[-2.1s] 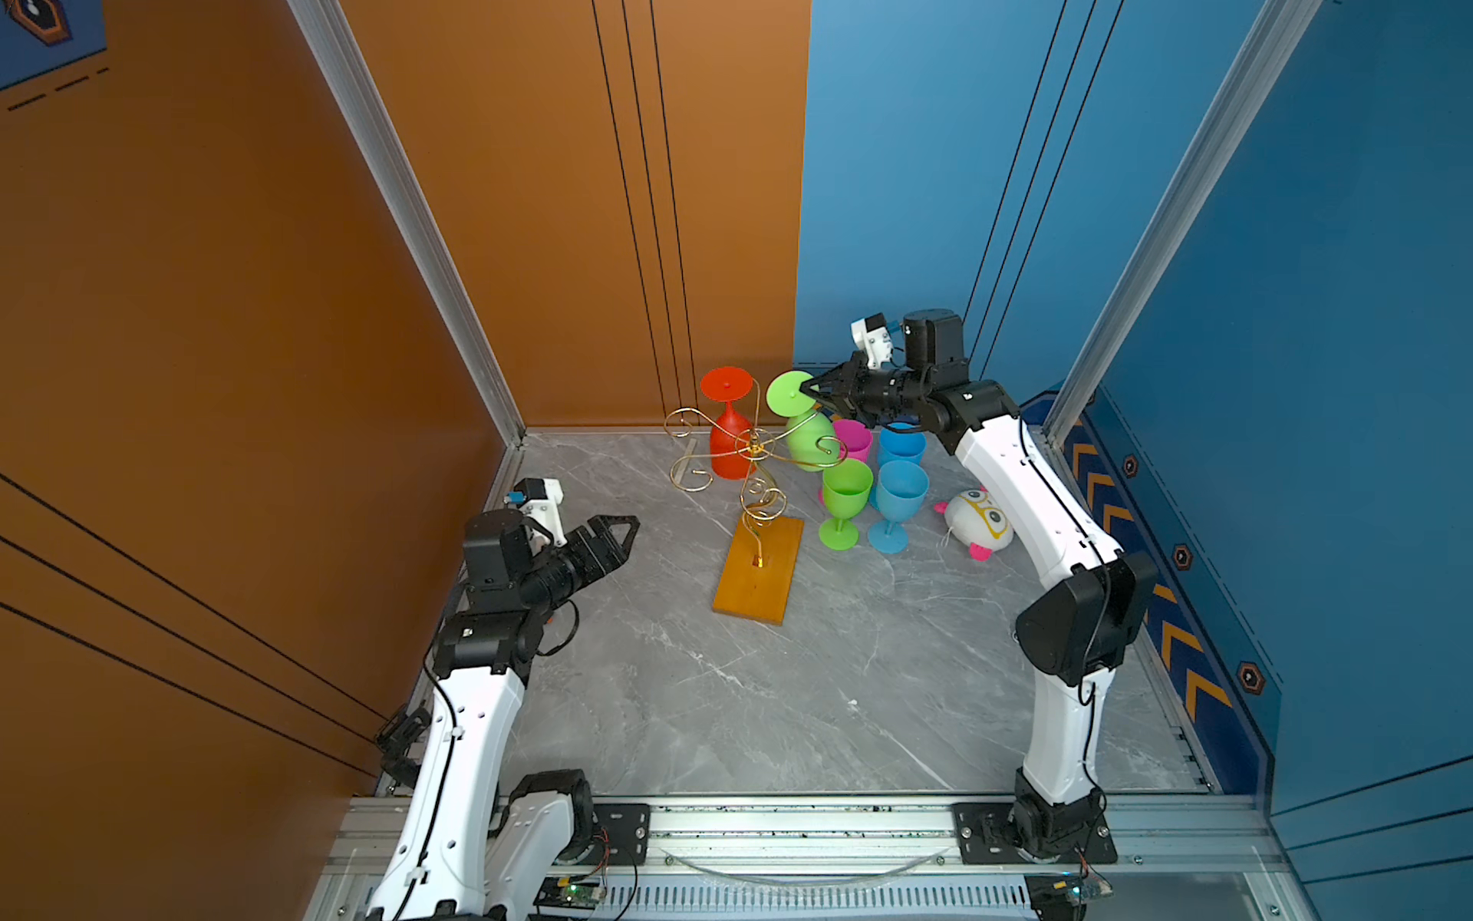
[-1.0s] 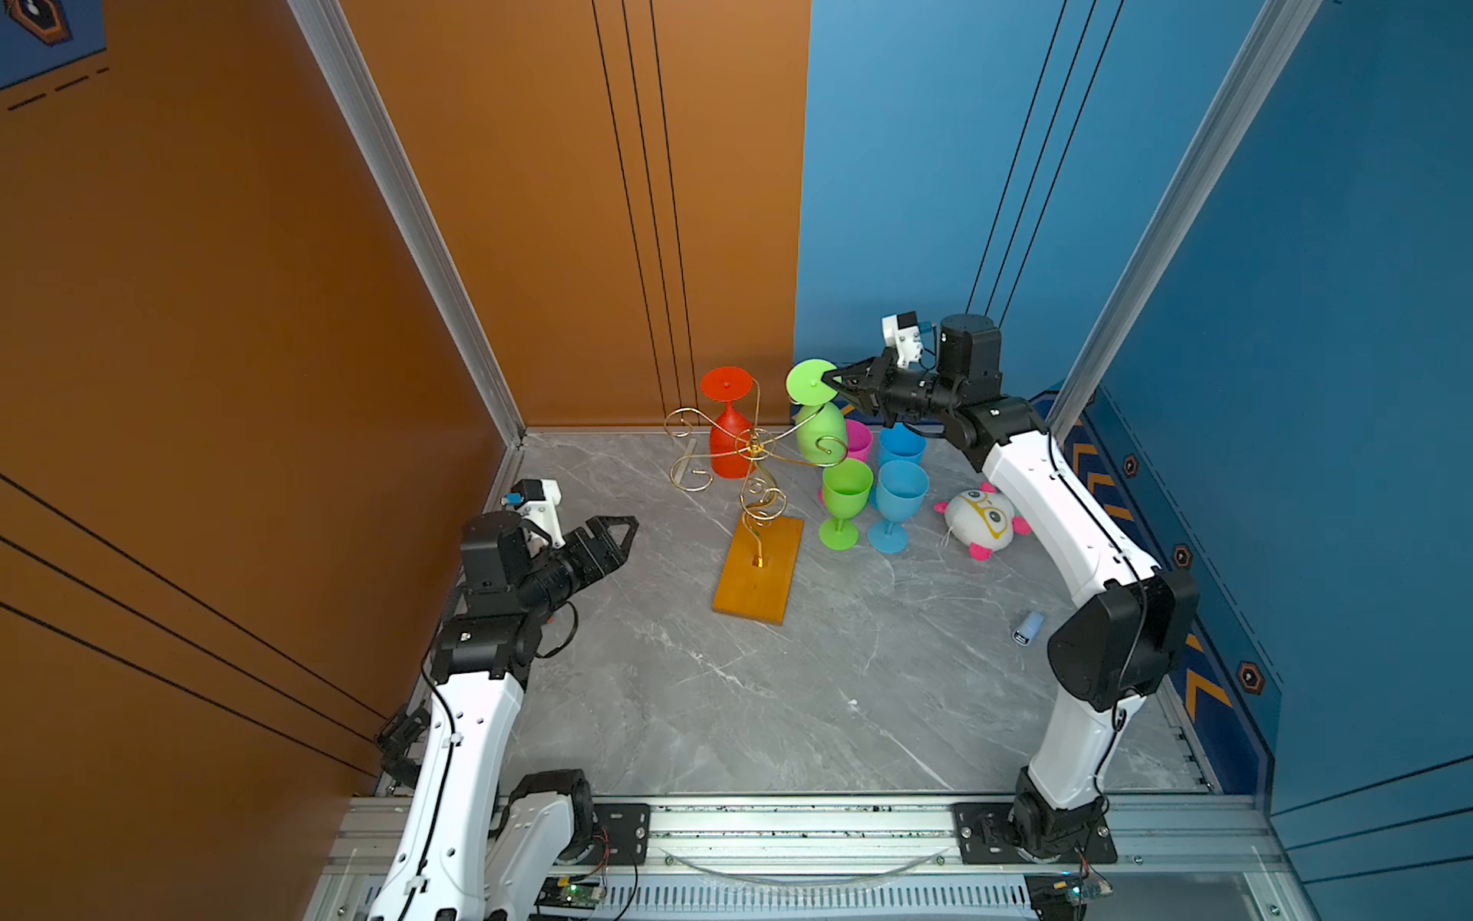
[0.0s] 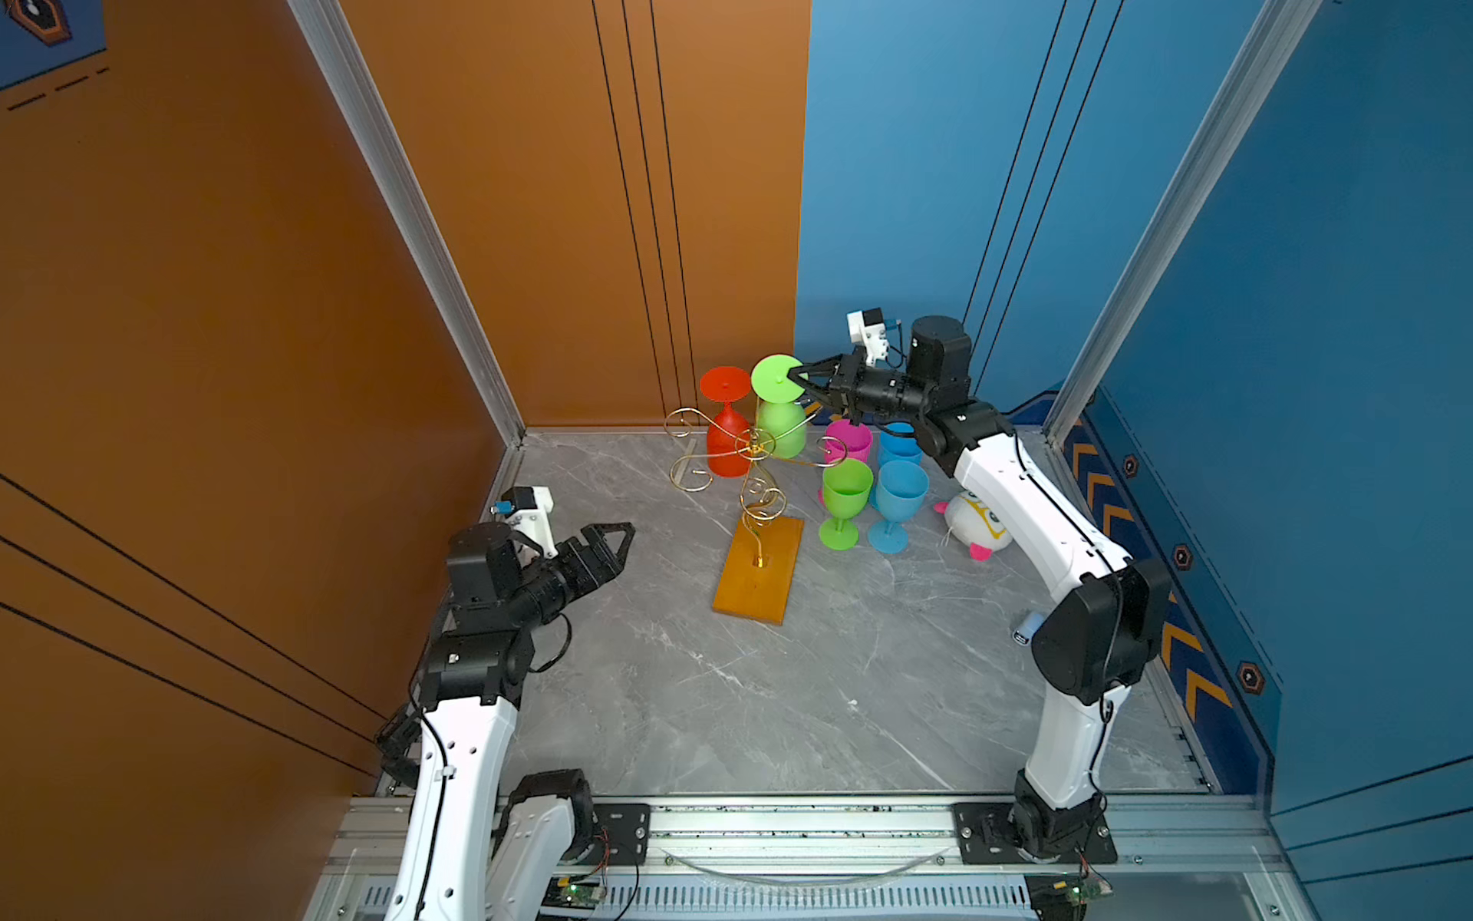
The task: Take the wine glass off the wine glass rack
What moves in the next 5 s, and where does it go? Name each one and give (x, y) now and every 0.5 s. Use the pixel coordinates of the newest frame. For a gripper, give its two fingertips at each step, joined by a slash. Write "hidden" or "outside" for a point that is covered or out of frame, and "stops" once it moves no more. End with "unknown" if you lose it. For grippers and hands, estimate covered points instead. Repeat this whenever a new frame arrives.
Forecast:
green wine glass: (780, 410) (800, 395) (851, 383) (906, 438) (865, 564) (795, 618) (764, 620) (755, 616) (760, 620) (782, 642) (799, 643)
robot's left gripper: (595, 548)/(631, 528) (596, 555)/(638, 538) (612, 558)/(651, 548) (635, 562)/(664, 559) (676, 578)/(695, 579) (728, 621)/(737, 627) (750, 646)/(755, 654) (753, 644)/(754, 645) (757, 656)/(758, 657) (781, 718)/(782, 720) (784, 725)/(784, 728)
robot's right gripper: (791, 374)/(791, 375) (806, 355)/(806, 356) (857, 349)/(857, 350) (923, 419)/(924, 419) (866, 569)/(867, 569) (787, 630)/(788, 629) (764, 614)/(764, 614) (764, 614)/(765, 614) (800, 606)/(806, 593) (858, 563)/(878, 568) (853, 563)/(874, 573)

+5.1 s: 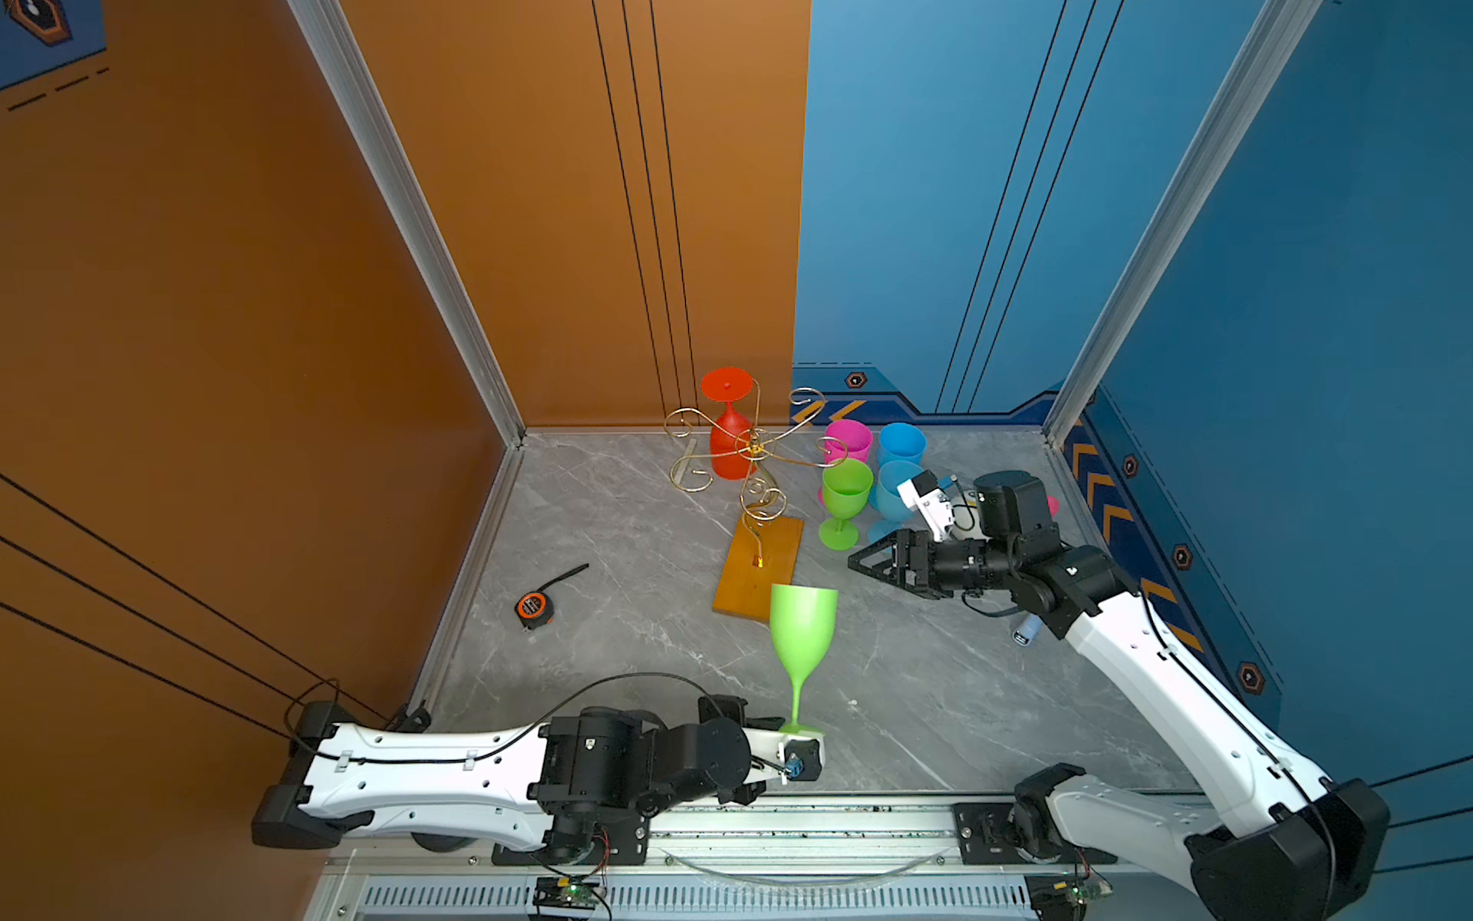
green wine glass: (801, 642) (794, 624) (789, 624) (792, 626) (824, 592) (861, 573) (854, 557) (845, 550) stops
robot's left gripper: (781, 721)/(781, 725) (754, 686)/(753, 689) (740, 675)/(739, 677) (741, 666)/(735, 680) (741, 650)/(747, 704) (644, 578)/(708, 618) (593, 584)/(663, 599) (590, 590)/(657, 597) (595, 587)/(662, 595) (597, 581)/(664, 589) (596, 575)/(662, 581)
robot's right gripper: (850, 563)/(872, 572) (827, 577)/(847, 581) (820, 594)/(826, 594) (828, 596)/(829, 596) (860, 565)/(861, 565) (893, 550)/(894, 550) (882, 531)/(883, 531) (873, 524)/(874, 524) stops

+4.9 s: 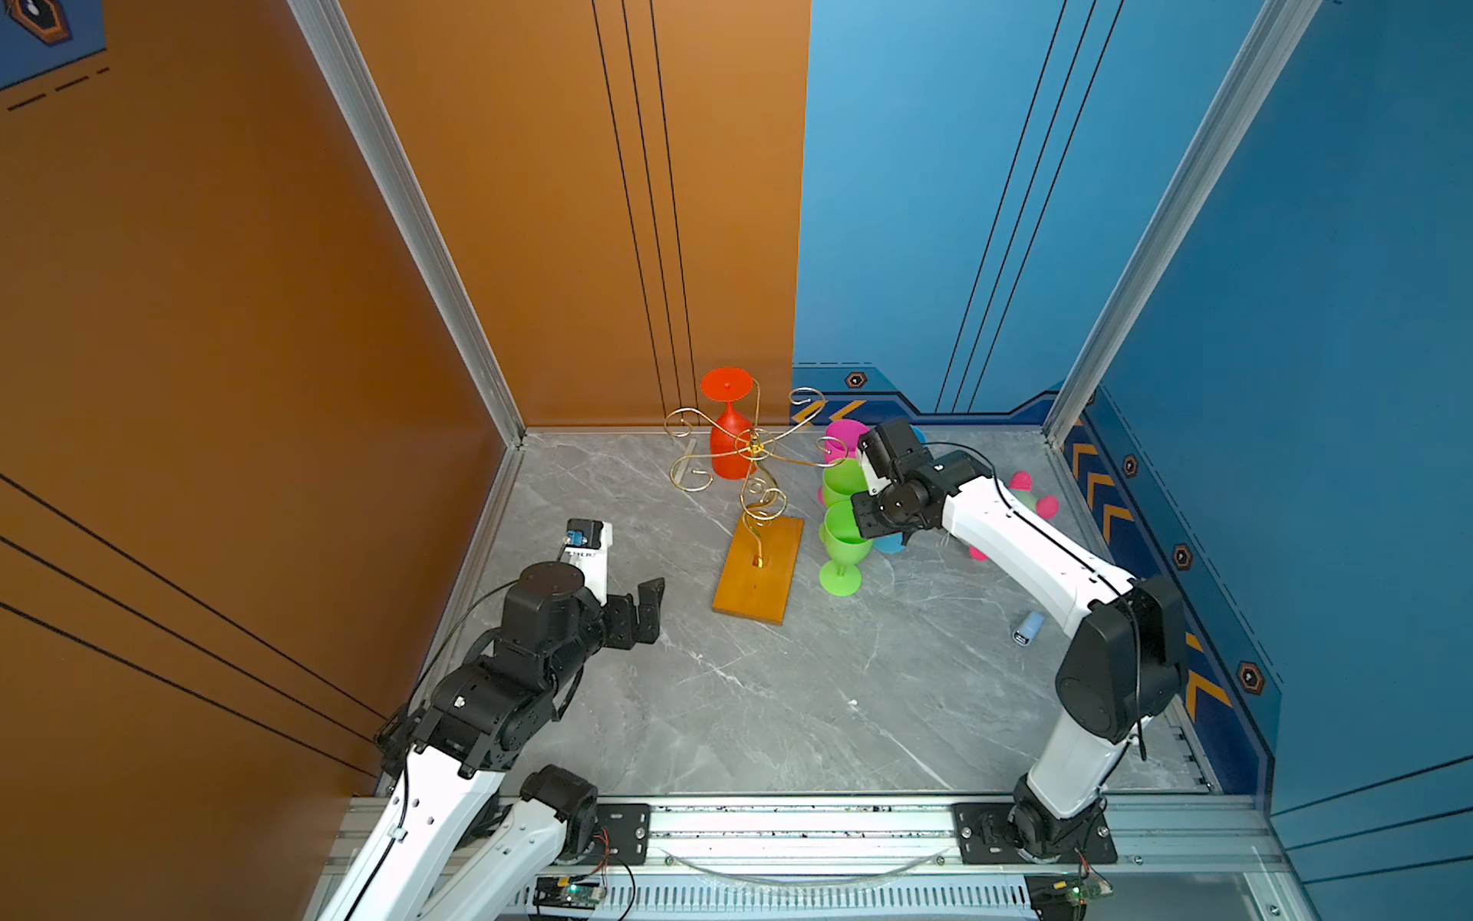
robot's left gripper: (597, 576)/(662, 583) (583, 559)/(646, 555) (567, 493)/(610, 467) (607, 405)/(626, 377) (677, 380)/(690, 357) (701, 386)/(709, 371) (710, 389)/(715, 381) (713, 387)/(717, 381) (716, 382)/(717, 380) stops
robot's right gripper: (867, 520)/(876, 518) (861, 516)/(898, 509) (900, 521)/(946, 515) (901, 558)/(945, 551) (899, 576)/(941, 568) stops

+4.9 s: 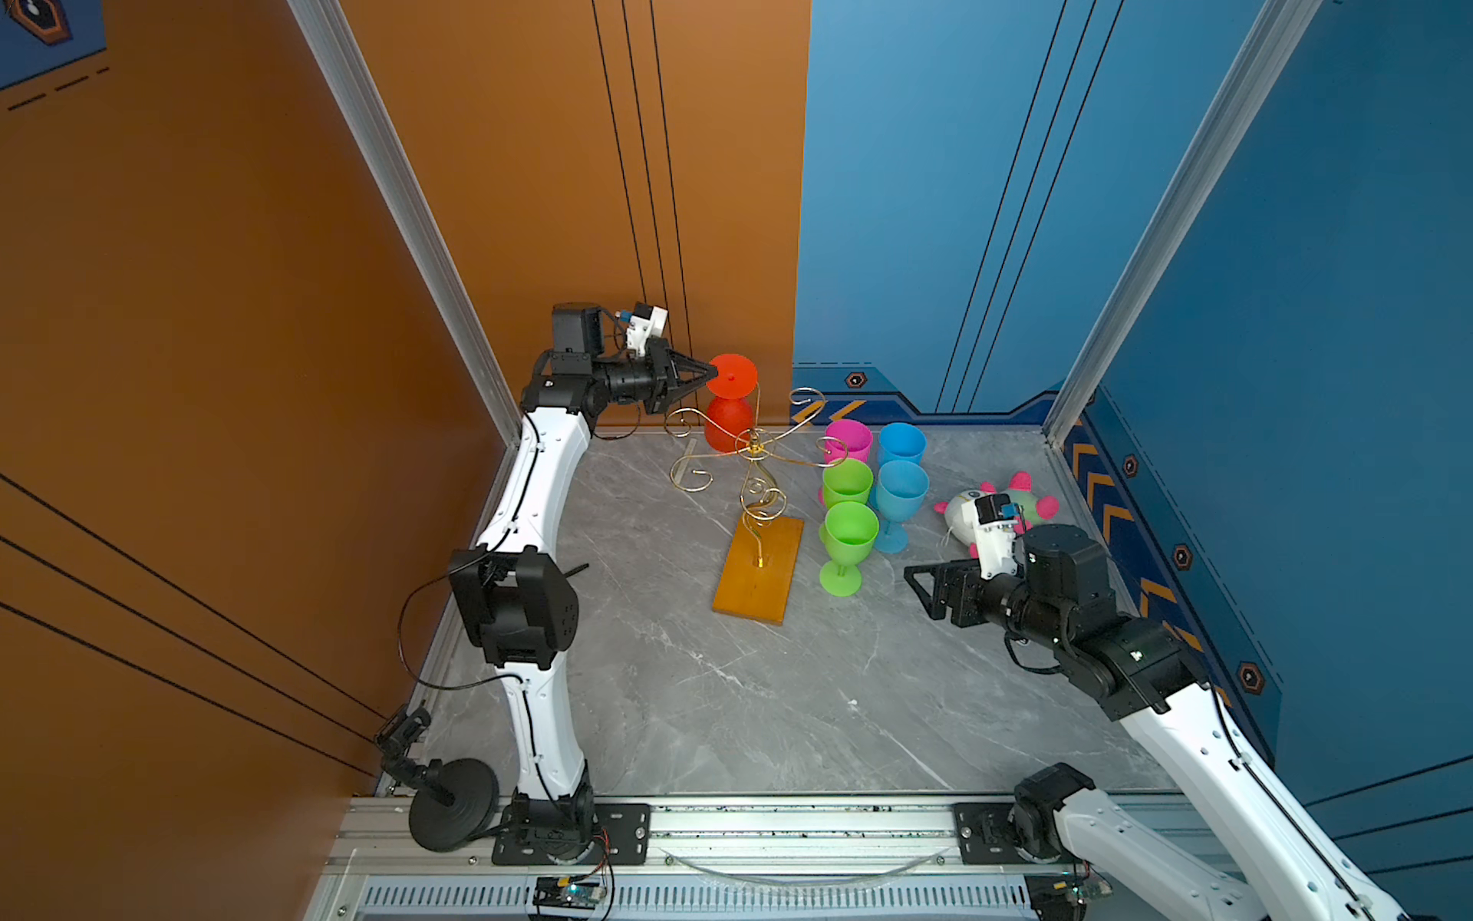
red wine glass: (730, 405) (737, 404) (744, 403) (748, 404) (744, 406) (733, 410) (709, 413) (659, 416) (644, 462) (695, 553) (747, 634)
robot's left gripper: (715, 372)/(716, 370) (718, 362)/(719, 361) (728, 365)/(729, 363) (736, 370)/(736, 369) (732, 371)/(733, 369) (718, 377)/(718, 376) (697, 379)/(698, 378) (653, 374)/(653, 373) (594, 420)/(595, 418) (651, 524)/(652, 523) (748, 645)/(749, 645)
robot's right gripper: (906, 572)/(949, 567) (905, 573)/(948, 567) (911, 571)/(954, 566) (912, 572)/(954, 567) (912, 572)/(954, 568) (912, 569)/(953, 567) (911, 569)/(952, 566) (909, 572)/(949, 570) (907, 574)/(947, 571) (893, 577)/(932, 574) (883, 586)/(923, 584)

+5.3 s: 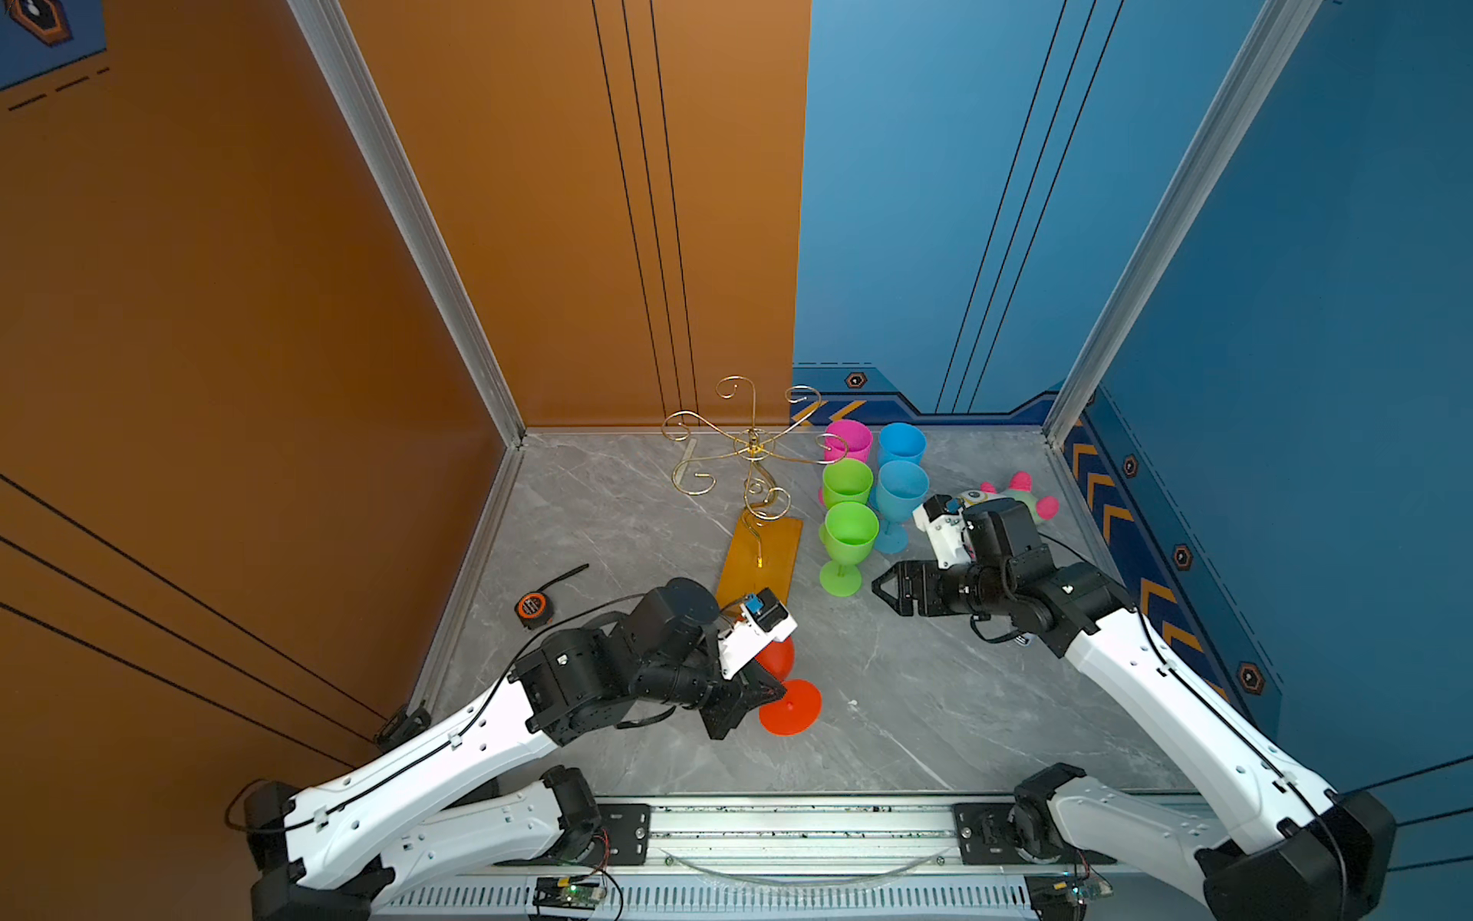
red wine glass: (778, 679) (778, 627) (788, 610) (804, 601) (808, 603) (811, 600) (841, 589) (898, 577) (912, 563) (907, 548) (901, 546)
robot's left gripper: (781, 691)/(782, 693) (783, 697)/(783, 700) (774, 682)/(774, 684) (778, 671)/(777, 672) (773, 668)/(771, 669) (776, 664)/(769, 672) (777, 647)/(776, 673) (709, 601)/(756, 641) (604, 589)/(673, 605) stops
robot's right gripper: (874, 587)/(915, 586) (855, 576)/(894, 574) (830, 557)/(865, 553) (823, 567)/(848, 563) (831, 574)/(836, 573) (837, 575)/(838, 575) (871, 562)/(872, 562) (936, 557)/(938, 557) (950, 544)/(951, 544) (934, 527)/(935, 526) (926, 524)/(927, 524)

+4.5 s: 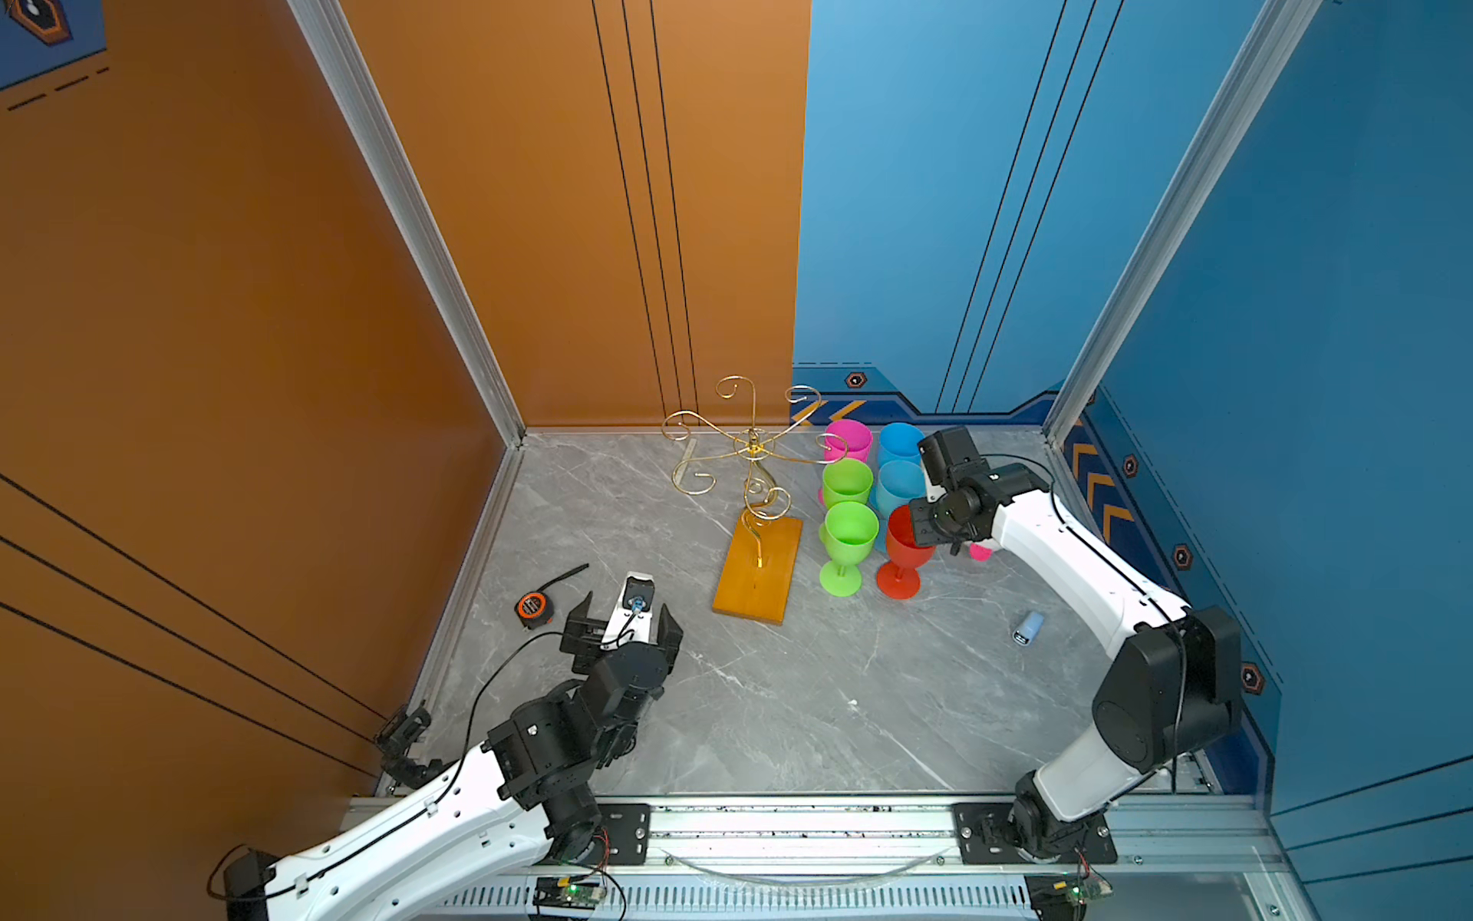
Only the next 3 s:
robot's left gripper: (594, 595)/(662, 608) (602, 596)/(668, 611) (600, 596)/(666, 610) (578, 584)/(644, 586) (572, 564)/(633, 563) (578, 558)/(634, 557) (562, 561)/(618, 554)
robot's right gripper: (934, 527)/(935, 526) (926, 524)/(927, 524) (913, 523)/(940, 521) (949, 489)/(1003, 491) (970, 531)/(1032, 541) (960, 555)/(1018, 564) (959, 551)/(1016, 559)

